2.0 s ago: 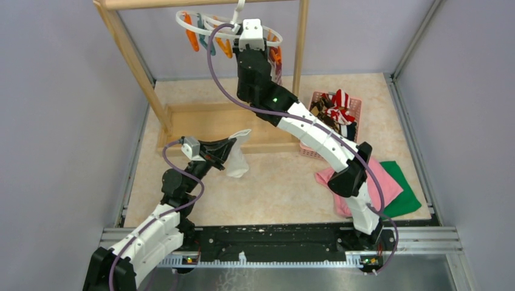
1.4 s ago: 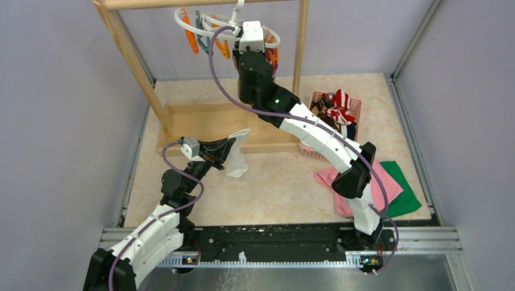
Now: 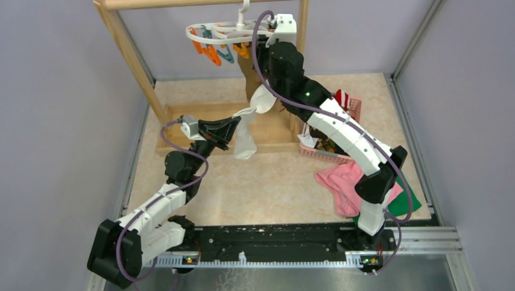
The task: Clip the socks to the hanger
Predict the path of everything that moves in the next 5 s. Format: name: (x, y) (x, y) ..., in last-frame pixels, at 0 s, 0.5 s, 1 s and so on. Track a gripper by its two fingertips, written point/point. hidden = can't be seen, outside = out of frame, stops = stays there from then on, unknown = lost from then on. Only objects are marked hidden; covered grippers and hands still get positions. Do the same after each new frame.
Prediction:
white sock: (245, 135) (245, 134) (244, 120) (248, 114) (251, 109) (251, 109) (251, 108) (253, 103) (258, 101) (262, 101) (259, 97)
robot's left gripper: (239, 116)/(239, 116) (240, 115)/(240, 115) (240, 98)/(240, 98) (248, 92)/(248, 92) (248, 89)/(248, 89) (247, 89)/(247, 89) (247, 89)/(247, 89) (252, 84)/(252, 84) (255, 80)/(255, 80) (257, 79)/(257, 79) (255, 76)/(255, 76)

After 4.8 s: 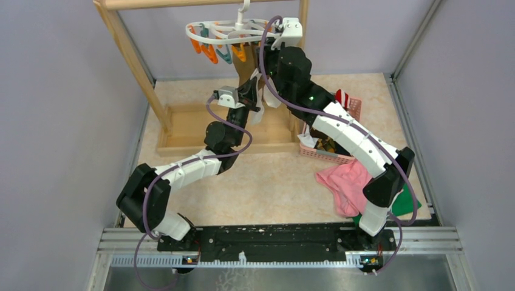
white sock: (257, 97) (262, 96) (258, 96) (259, 107) (253, 113) (261, 108) (261, 102) (260, 97) (260, 92) stops
robot's left gripper: (255, 77)/(255, 77) (256, 73)/(256, 73) (257, 75)/(257, 75) (255, 88)/(255, 88) (258, 104)/(258, 104) (263, 89)/(263, 89) (262, 77)/(262, 77) (260, 64)/(260, 64) stops

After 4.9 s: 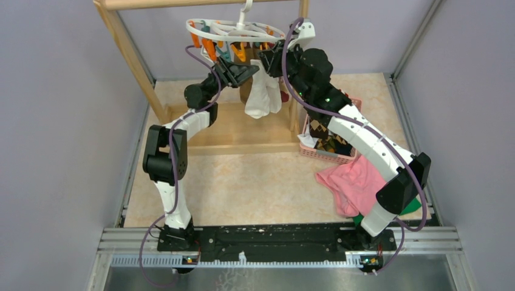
robot's right gripper: (261, 52)/(264, 51) (261, 52)/(264, 51) (261, 52)/(265, 51) (260, 52)/(263, 52) (259, 53)/(262, 52) (260, 52)/(263, 51) (260, 53)/(263, 52) (259, 53)/(262, 52) (260, 53)/(263, 52) (257, 55)/(267, 52) (256, 61)/(273, 54)

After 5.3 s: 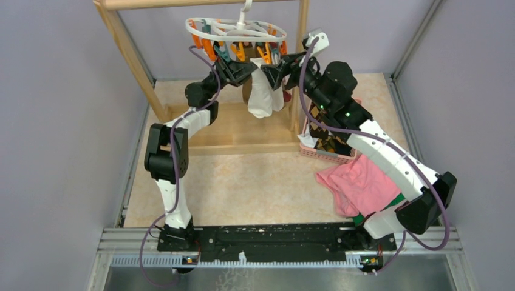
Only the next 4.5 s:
robot's left gripper: (258, 65)/(257, 64) (260, 72)/(257, 70) (250, 89)/(249, 88) (242, 87)/(243, 88) (232, 107)/(240, 112) (216, 123)/(231, 132) (201, 125)/(220, 135) stops
robot's right gripper: (263, 64)/(280, 56) (271, 65)/(289, 56) (279, 83)/(298, 74) (286, 95)/(304, 87) (301, 97)/(324, 90) (322, 100)/(345, 107) (341, 98)/(366, 108) (324, 100)/(354, 104) (332, 92)/(364, 97) (332, 92)/(363, 97)

